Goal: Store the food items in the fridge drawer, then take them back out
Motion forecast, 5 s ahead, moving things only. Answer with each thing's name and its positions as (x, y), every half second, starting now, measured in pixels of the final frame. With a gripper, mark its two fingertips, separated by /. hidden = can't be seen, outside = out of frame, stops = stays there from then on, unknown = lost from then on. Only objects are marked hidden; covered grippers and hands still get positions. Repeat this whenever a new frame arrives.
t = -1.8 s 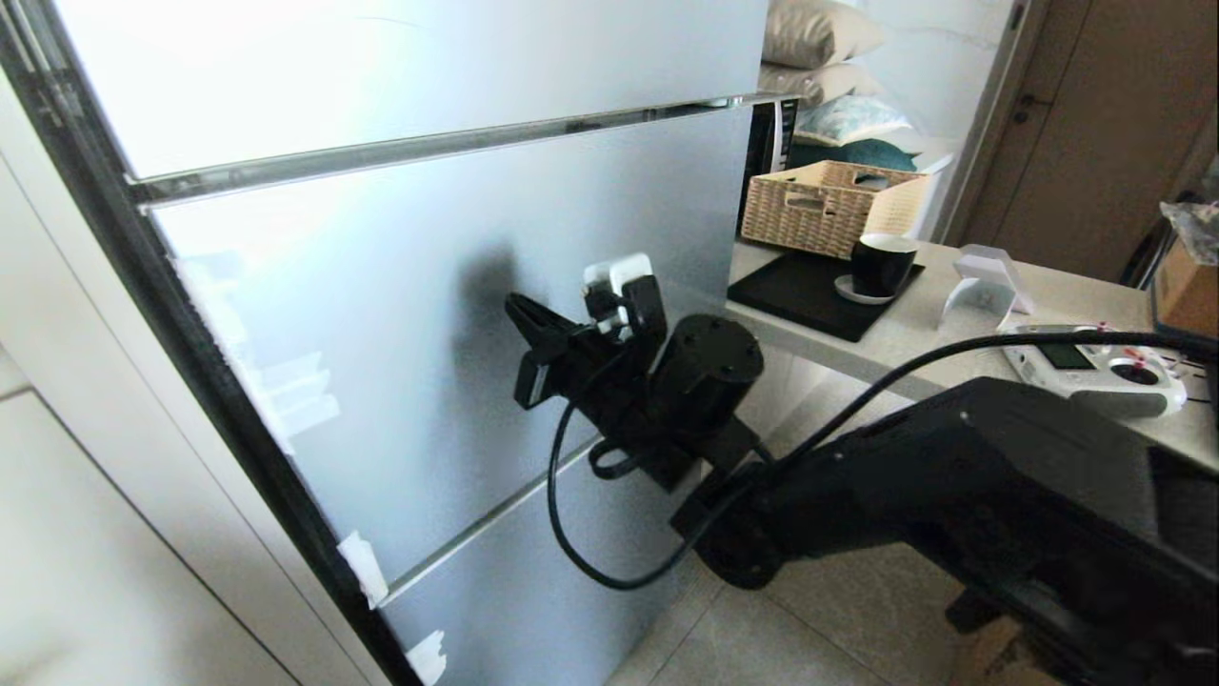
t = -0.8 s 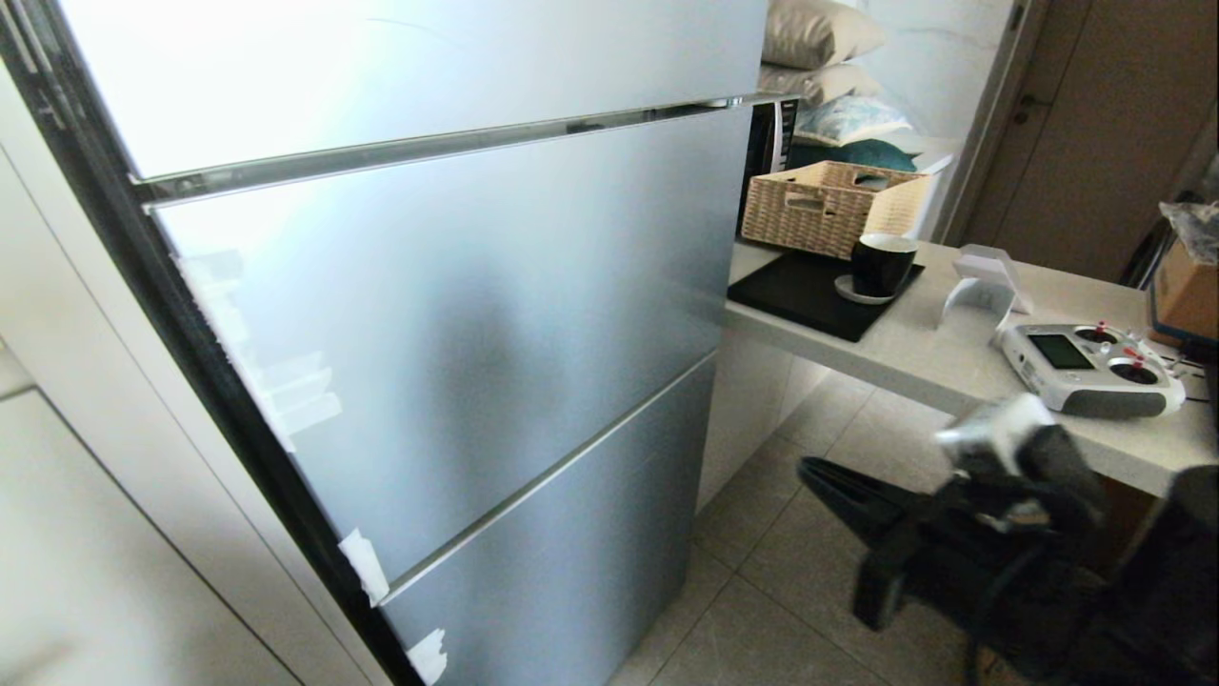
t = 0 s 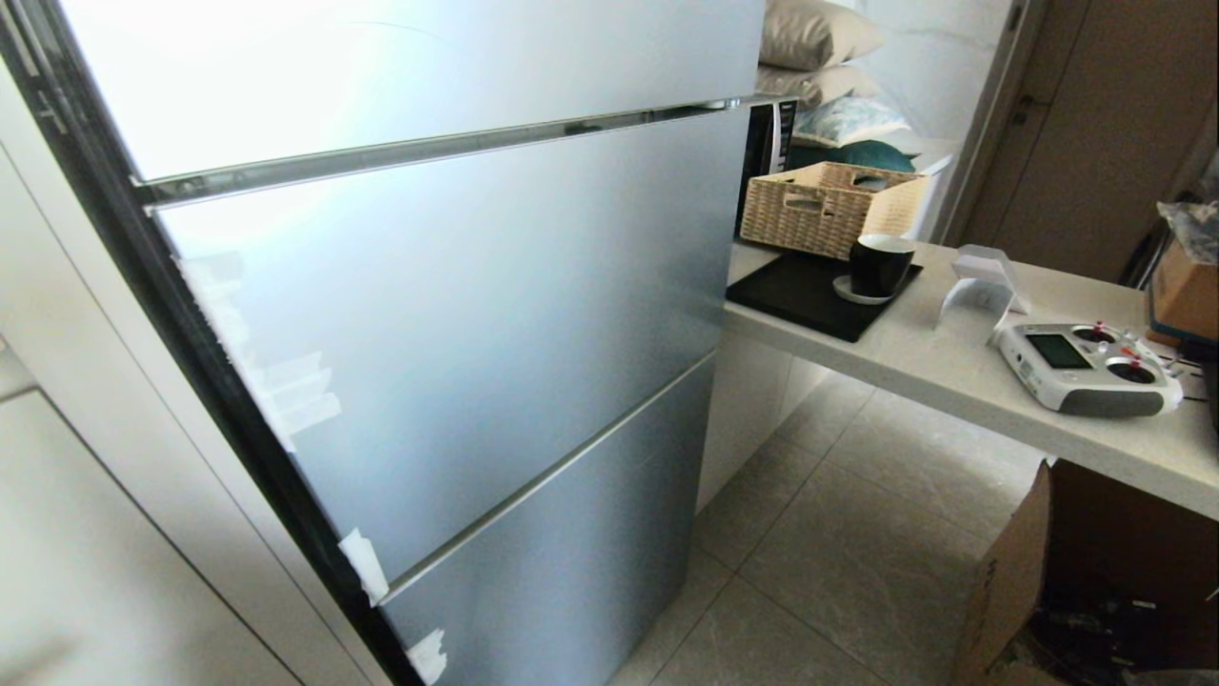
robot's left gripper: outside outside outside outside (30, 571)/(33, 570) (76, 446)/(79, 443) (125, 355)/(127, 352) (188, 322)/(190, 319) (210, 303)/(212, 300) (240, 311)/(242, 309) (250, 328)/(252, 326)

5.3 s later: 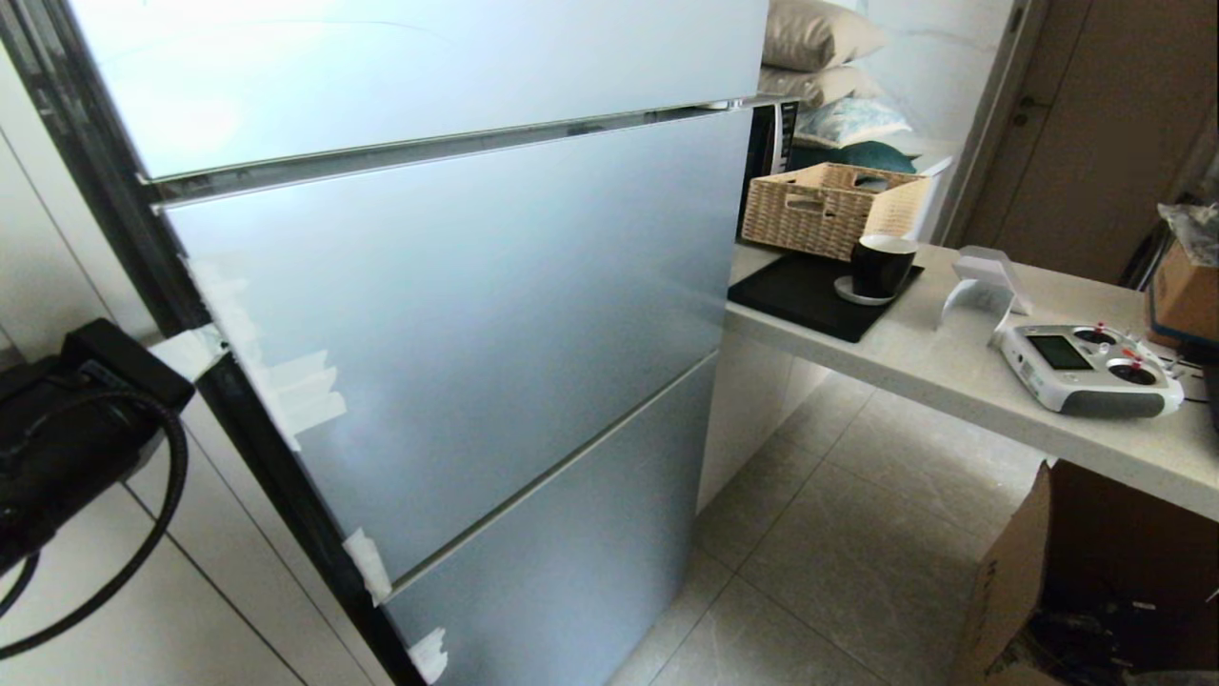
silver fridge door: (495, 309) (498, 313) (500, 318) (499, 316) (491, 309) (491, 309) (491, 309) (494, 309) (501, 315) (510, 324) (544, 343)
robot's left gripper: (255, 329)/(258, 327) (254, 356)/(257, 354) (242, 373)/(245, 371) (241, 378)/(243, 376) (267, 389)/(269, 387) (96, 351)/(99, 348) (146, 306)/(149, 304) (209, 298)/(212, 296) (252, 307)/(255, 304) (275, 324)/(278, 321) (323, 371)/(325, 370)

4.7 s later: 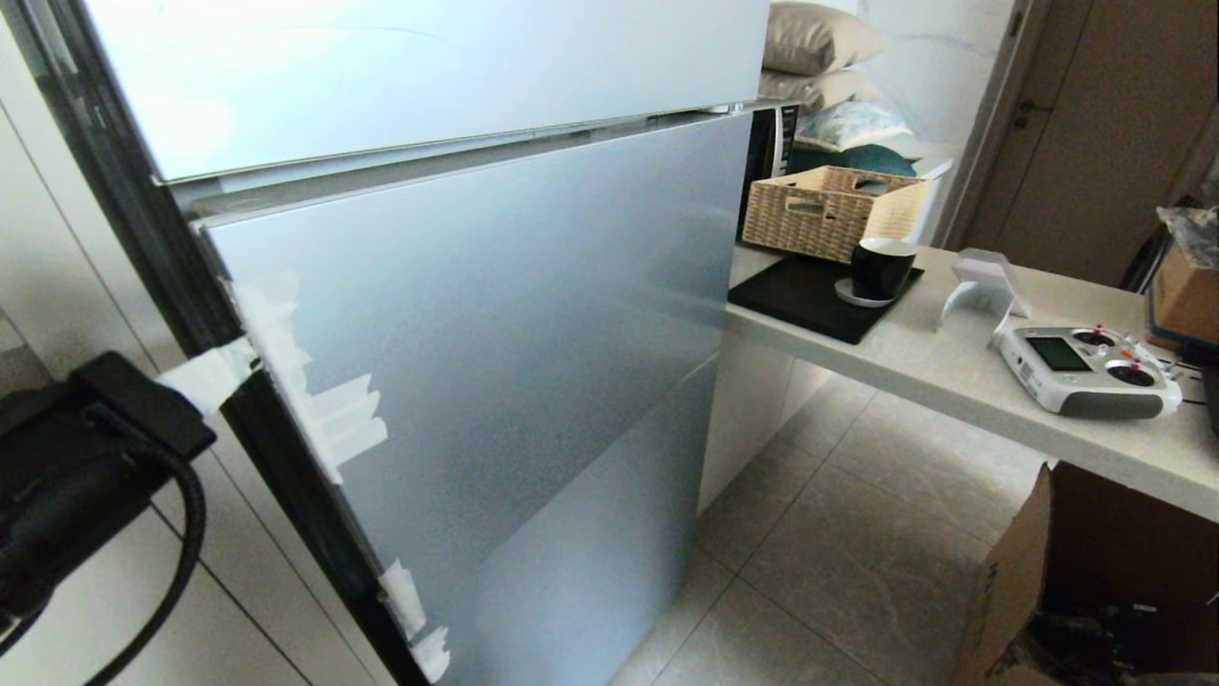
silver fridge door: (514, 328) (570, 356) (625, 385) (867, 410) (926, 358) (947, 313) (950, 302) (947, 307) (1027, 328) (1156, 353) hidden
clear plastic drawer: hidden hidden (499, 345) (499, 345) (499, 345) (499, 345) (499, 345) (497, 343) (596, 334) (785, 342) (995, 377)
red apple: hidden hidden (421, 318) (421, 318) (421, 318) (421, 318) (421, 318) (419, 317) (515, 308) (680, 306) (859, 320)
orange tangerine: hidden hidden (488, 305) (488, 305) (488, 305) (488, 305) (488, 305) (486, 303) (579, 295) (744, 298) (928, 323)
robot's left gripper: (289, 341)/(292, 339) (346, 402)/(348, 401) (369, 458)/(370, 458) (261, 435)/(260, 435) (62, 451)/(67, 452) outside outside stops

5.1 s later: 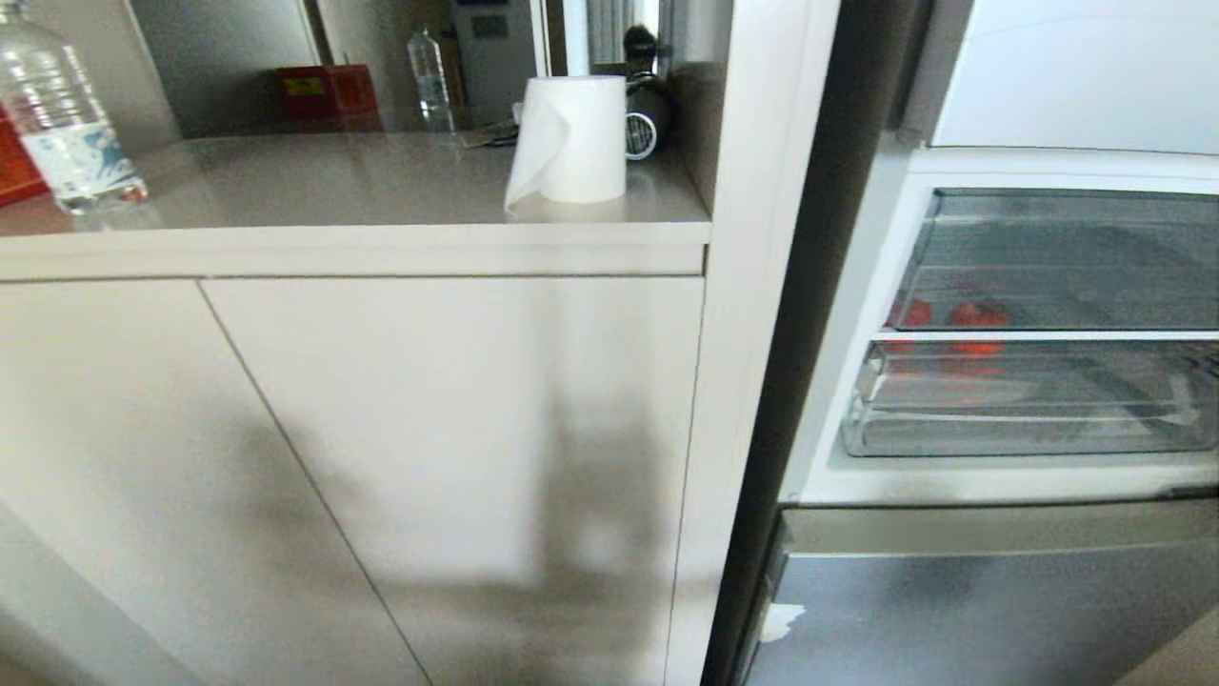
clear plastic drawer: (1051, 387) (1105, 408) stops
red apple: (907, 324) (975, 339) stops
orange tangerine: (977, 330) (1051, 347) stops
robot's right gripper: outside outside outside (1060, 583)/(1079, 578) (965, 489)/(1021, 475) (947, 440)/(1027, 431) (943, 430)/(1033, 426) (940, 411)/(1035, 411) (939, 405)/(1038, 408) (926, 403)/(1023, 404) (943, 402)/(979, 403)

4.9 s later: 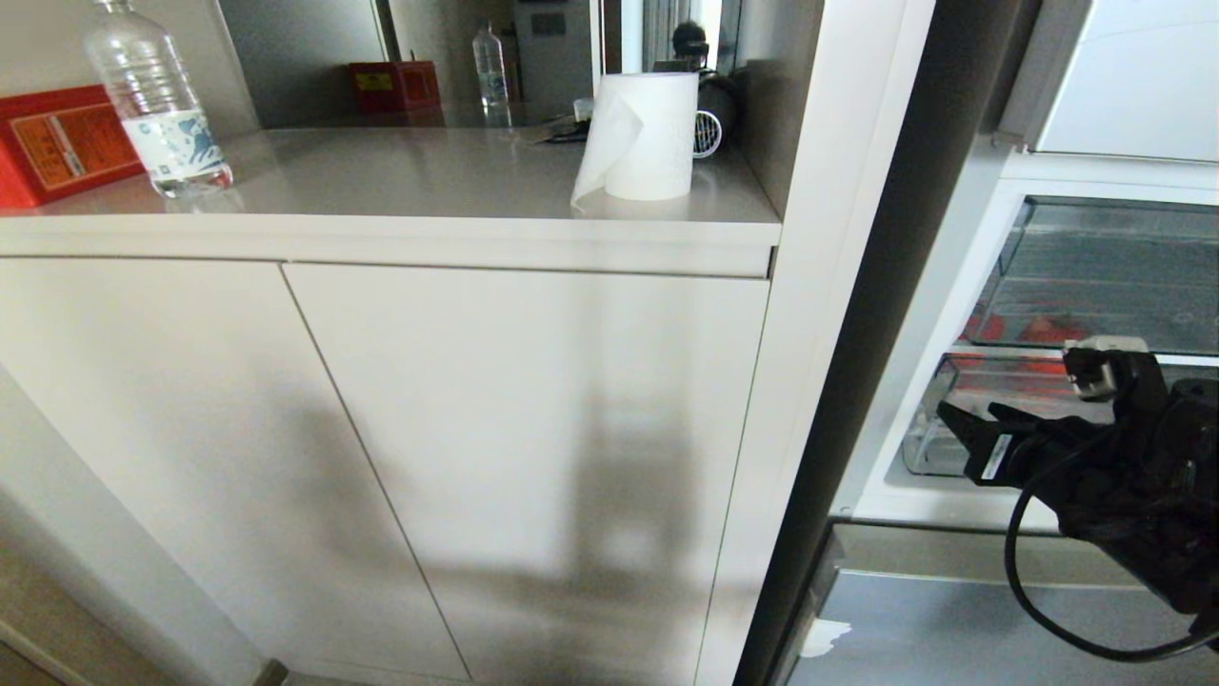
robot's right gripper: (941, 404)/(989, 404) (947, 399)/(949, 399) (970, 426)/(971, 426) (1013, 451)/(1015, 451) (1047, 405)/(1049, 405) (1012, 445)/(1069, 444) (963, 443)/(1048, 441) (935, 427)/(1030, 427) (921, 424)/(1018, 424) (917, 424)/(1015, 424) (950, 415)/(973, 415)

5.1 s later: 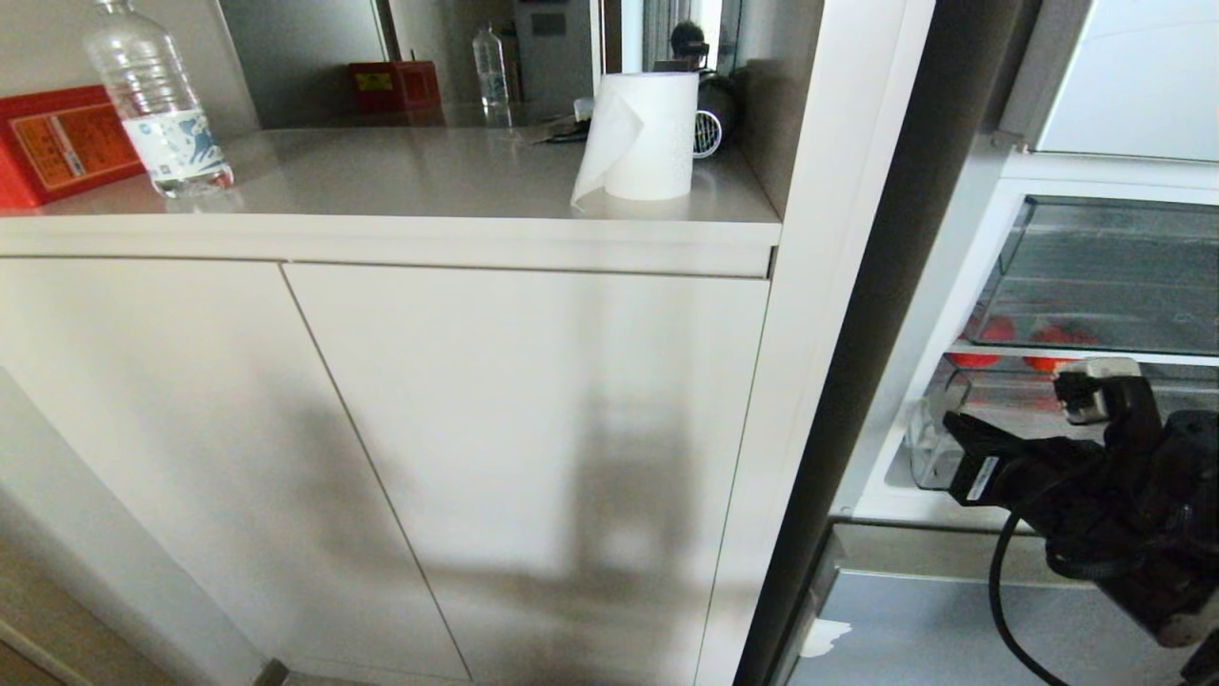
clear plastic drawer: (1114, 417) (1116, 419) (1131, 443) stops
red apple: (979, 345) (983, 347) (1003, 365) stops
orange tangerine: (1061, 353) (1064, 354) (1091, 378) stops
robot's right gripper: (956, 414)/(962, 414) (960, 417)/(964, 417) (1006, 461)/(1010, 461) (1039, 499)/(1094, 497) (1128, 466)/outside (1083, 410)/(1210, 413) (1013, 378)/(1139, 384) (1030, 405)/(1171, 406) (1087, 468)/outside (1140, 459)/outside (1031, 404)/(1163, 416)

